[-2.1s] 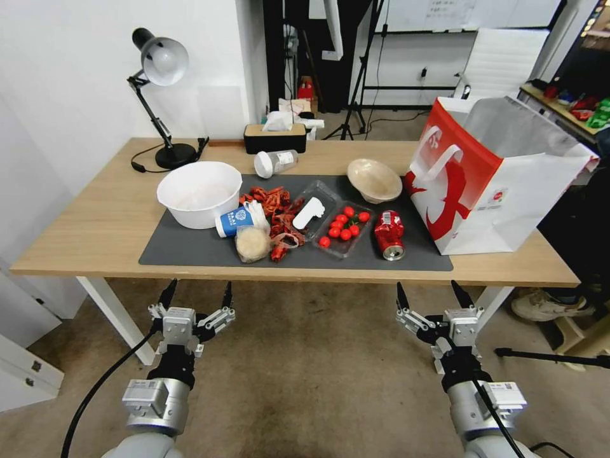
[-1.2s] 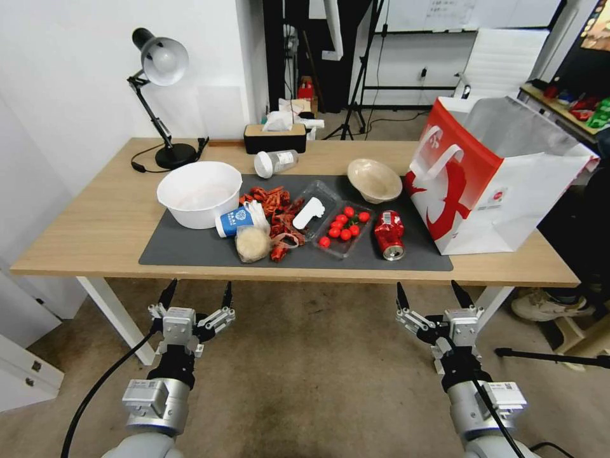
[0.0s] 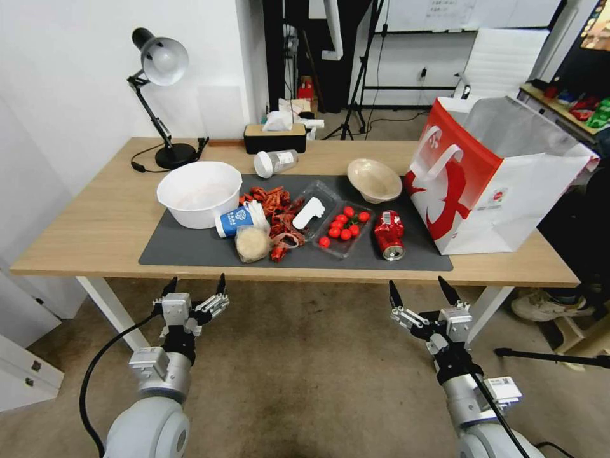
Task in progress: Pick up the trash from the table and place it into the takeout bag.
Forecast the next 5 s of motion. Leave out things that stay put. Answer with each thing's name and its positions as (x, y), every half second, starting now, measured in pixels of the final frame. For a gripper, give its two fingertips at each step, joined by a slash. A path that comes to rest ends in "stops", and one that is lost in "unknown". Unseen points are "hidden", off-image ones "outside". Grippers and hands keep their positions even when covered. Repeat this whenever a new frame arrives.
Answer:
crushed red soda can: (389, 235) (389, 235) (389, 235) (389, 235) (389, 235) (389, 234) (394, 234) (395, 217) (434, 158) (487, 94) hidden
robot's right gripper: (442, 279)/(394, 281) (438, 271)/(392, 272) (432, 249)/(391, 242) (423, 235)/(384, 227) (405, 238)/(367, 230) (407, 241)/(373, 233) (403, 240)/(383, 234) (408, 229)/(386, 225) (420, 171)/(396, 173) (510, 105)/(482, 100) (527, 124)/(479, 115)

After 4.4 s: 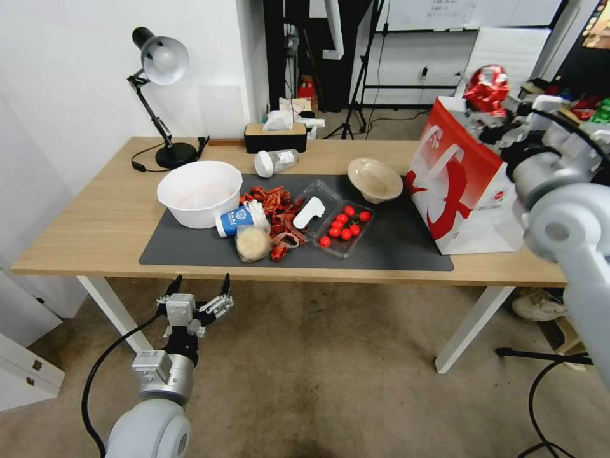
robot's left gripper: (182, 276)/(228, 274) (181, 274)/(227, 273) (178, 272)/(225, 271) (180, 275)/(226, 273) (181, 278)/(227, 277) (182, 283)/(227, 284) (177, 284)/(222, 285) (178, 285)/(222, 285) (177, 284)/(221, 284) (172, 283)/(217, 282) (171, 284)/(217, 283)
robot's right gripper: (500, 103)/(473, 99) (524, 120)/(481, 112) (530, 115)/(479, 106) (482, 153)/(435, 152) (474, 249)/(426, 250) (466, 280)/(418, 281) (451, 287)/(406, 287) (448, 289)/(403, 289) (420, 262)/(379, 263) (390, 229)/(355, 218) (401, 205)/(368, 186)

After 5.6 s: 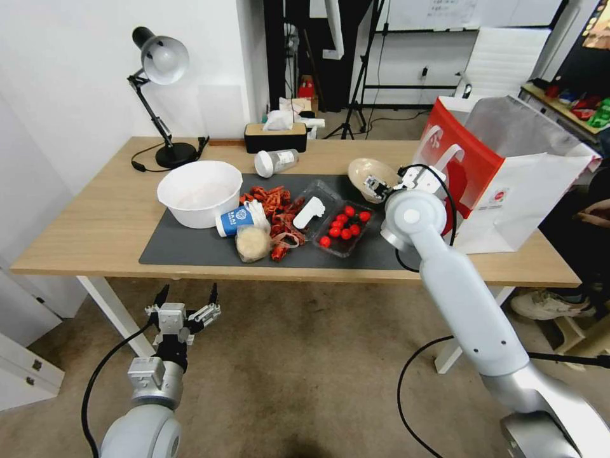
beige paper bowl: (375, 180) (375, 180) (375, 180) (374, 181) (373, 181) (377, 183) (374, 176) (356, 160) (337, 129) (446, 43) hidden
robot's right gripper: (403, 202)/(373, 180) (401, 202)/(373, 178) (406, 209)/(378, 186) (398, 211)/(372, 187) (389, 210)/(370, 192) (390, 207)/(384, 201) (390, 200)/(389, 199) (364, 179)/(363, 179) (349, 148)/(349, 148) (468, 65)/(467, 65) (504, 79)/(492, 74)

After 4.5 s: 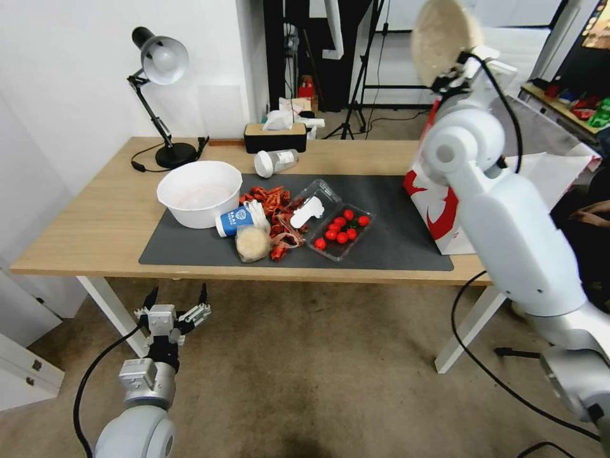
robot's left gripper: (159, 287)/(205, 284) (163, 288)/(209, 285) (168, 288)/(213, 286) (164, 288)/(210, 286) (167, 285)/(212, 284) (170, 285)/(216, 284) (169, 287)/(214, 286) (167, 287)/(212, 285) (173, 260)/(215, 260) (228, 235)/(264, 238) (238, 241)/(272, 243)
robot's right gripper: (468, 65)/(467, 65) (504, 79)/(492, 74) (529, 91)/(487, 75) (504, 89)/(454, 72) (446, 148)/(399, 149) (451, 227)/(405, 230) (447, 282)/(402, 282) (437, 288)/(393, 288) (441, 286)/(396, 285) (449, 282)/(403, 282) (455, 282)/(408, 281)

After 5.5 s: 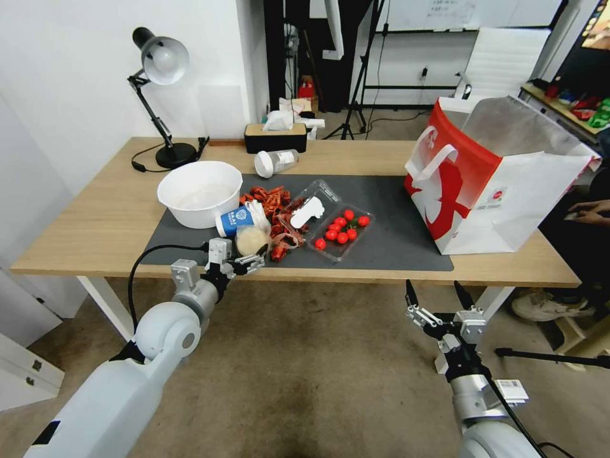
bun in clear plastic bag: (254, 240) (251, 236) (251, 228) (279, 181) (374, 118) (454, 101) (493, 110) (498, 116) hidden hidden hidden
robot's left gripper: (233, 243)/(267, 245) (243, 240)/(259, 241) (248, 236)/(249, 237) (266, 182)/(268, 182) (367, 114)/(369, 114) (469, 104)/(471, 104) (484, 116)/(486, 116) (483, 119)/(504, 126) (474, 112)/(523, 129) (428, 97)/(476, 112) (320, 150)/(359, 164)
robot's right gripper: (456, 281)/(410, 280) (459, 281)/(412, 279) (458, 283)/(411, 281) (460, 282)/(412, 280) (469, 285)/(421, 281) (476, 285)/(426, 281) (474, 286)/(425, 282) (475, 285)/(427, 280) (472, 285)/(424, 281) (472, 285)/(424, 280) (465, 285)/(418, 280)

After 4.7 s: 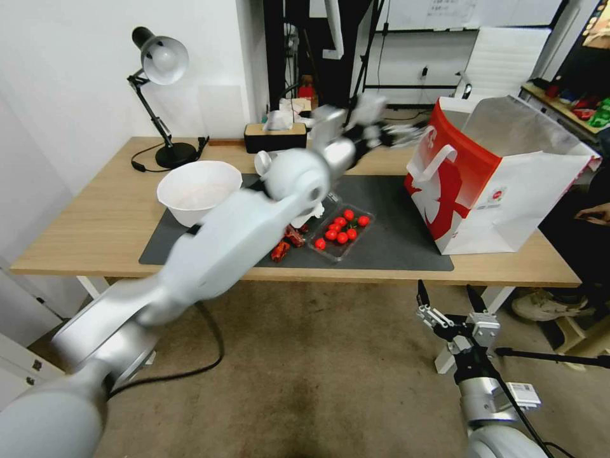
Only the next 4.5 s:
robot's left gripper: (383, 107)/(426, 120) (288, 174)/(325, 188) (215, 227)/(256, 237) (174, 273)/(218, 278) (174, 279)/(217, 283) (174, 277)/(217, 282) (179, 222)/(223, 233) (225, 183)/(253, 215) (254, 213)/(263, 252) (249, 201)/(260, 237)
robot's right gripper: (469, 285)/(422, 280) (465, 285)/(417, 281) (465, 284)/(417, 280) (458, 285)/(411, 281) (451, 283)/(405, 282) (448, 285)/(402, 283) (449, 282)/(402, 281) (454, 279)/(407, 278) stops

